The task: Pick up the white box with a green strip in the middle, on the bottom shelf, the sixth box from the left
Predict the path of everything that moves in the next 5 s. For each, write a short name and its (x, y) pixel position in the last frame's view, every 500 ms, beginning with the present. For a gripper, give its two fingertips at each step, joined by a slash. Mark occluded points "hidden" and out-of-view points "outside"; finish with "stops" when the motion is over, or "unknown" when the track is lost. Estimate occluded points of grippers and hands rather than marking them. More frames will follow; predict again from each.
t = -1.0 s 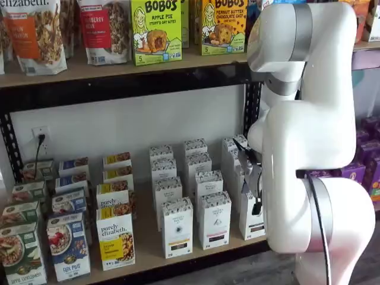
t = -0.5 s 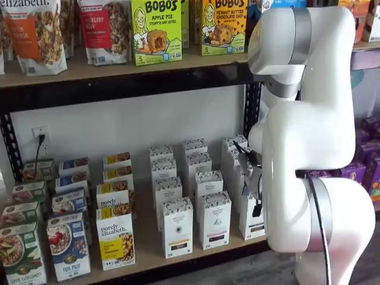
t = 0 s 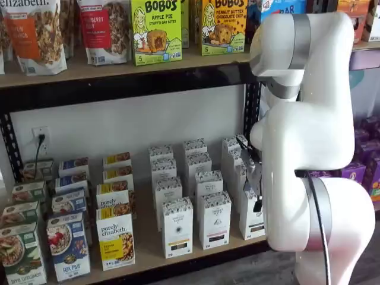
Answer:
gripper: (257, 211)/(248, 193) (257, 205)/(248, 188) (258, 201)/(249, 184) (260, 201)/(251, 186) (260, 203)/(251, 188) (259, 206)/(250, 192) (257, 208)/(248, 194) (253, 208)/(247, 197) stops

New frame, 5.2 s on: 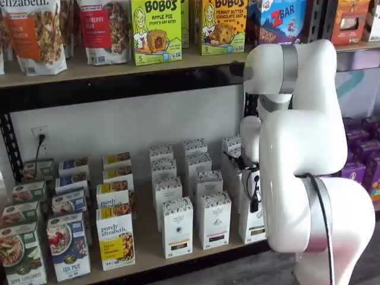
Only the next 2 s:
white box with green strip: (255, 217) (254, 220) (253, 222) (251, 218) (249, 210)
gripper: (255, 210)/(248, 199) (254, 213)/(247, 201) (253, 215)/(246, 203) (253, 212)/(246, 199) (250, 204)/(242, 190)

